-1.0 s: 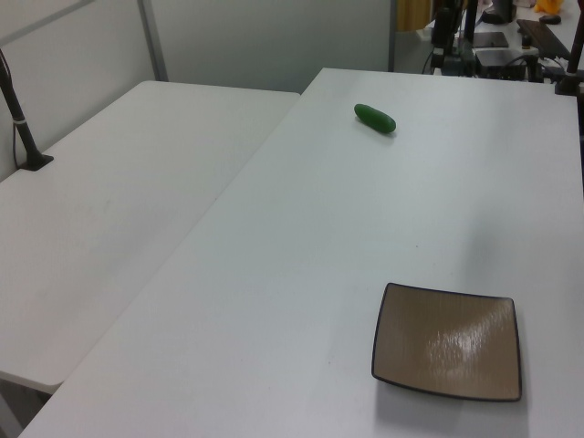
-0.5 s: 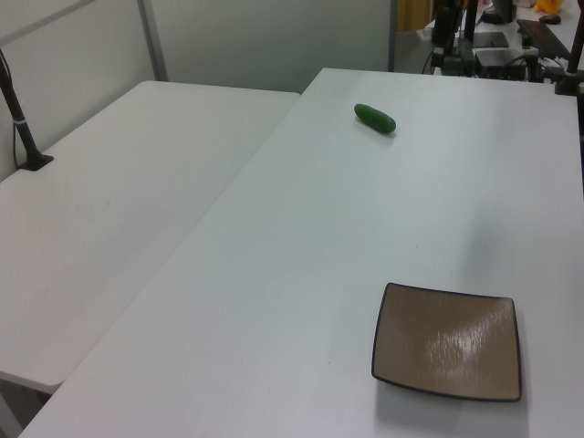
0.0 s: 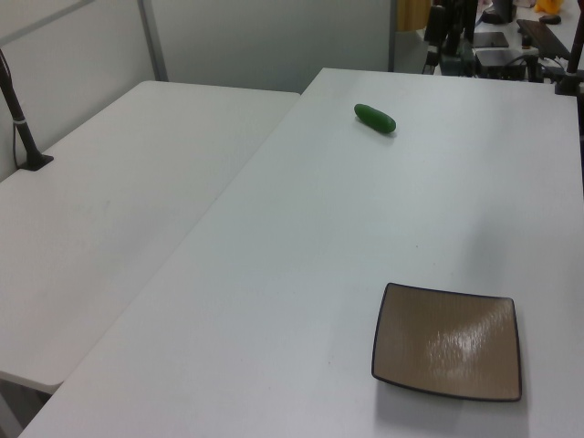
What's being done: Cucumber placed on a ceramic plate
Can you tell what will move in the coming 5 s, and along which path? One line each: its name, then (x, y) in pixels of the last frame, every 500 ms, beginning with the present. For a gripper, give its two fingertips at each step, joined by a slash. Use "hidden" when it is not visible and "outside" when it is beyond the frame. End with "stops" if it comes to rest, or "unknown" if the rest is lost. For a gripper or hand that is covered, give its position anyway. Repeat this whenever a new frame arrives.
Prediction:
green cucumber: (375, 119) (375, 119) (375, 119) (375, 119) (375, 119) (375, 119) (375, 119) (375, 119) (373, 117) (370, 102) (368, 79)
gripper: (447, 54)/(430, 66) (431, 59)/(401, 64) (403, 53)/(372, 55) (394, 67)/(366, 70) (386, 88)/(359, 93) (384, 103)/(359, 110) (387, 109)/(362, 118) (383, 115)/(365, 122) (378, 117)/(368, 122) (375, 100)/(364, 105) (373, 77)/(362, 82)

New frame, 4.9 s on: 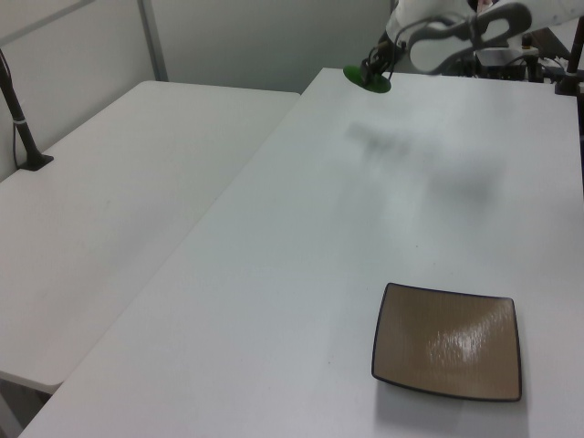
green cucumber: (367, 79) (372, 78) (381, 91) (400, 115) (421, 165) (431, 214) (443, 273) (453, 321) (452, 336) stops
gripper: (372, 78)/(361, 83) (377, 76)/(366, 81) (386, 91)/(376, 96) (404, 116)/(396, 122) (421, 164)/(418, 172) (425, 210)/(423, 220) (441, 275)/(441, 288) (448, 287)/(447, 304) (447, 276)/(444, 303) (424, 238)/(418, 264) (425, 145)/(409, 164)

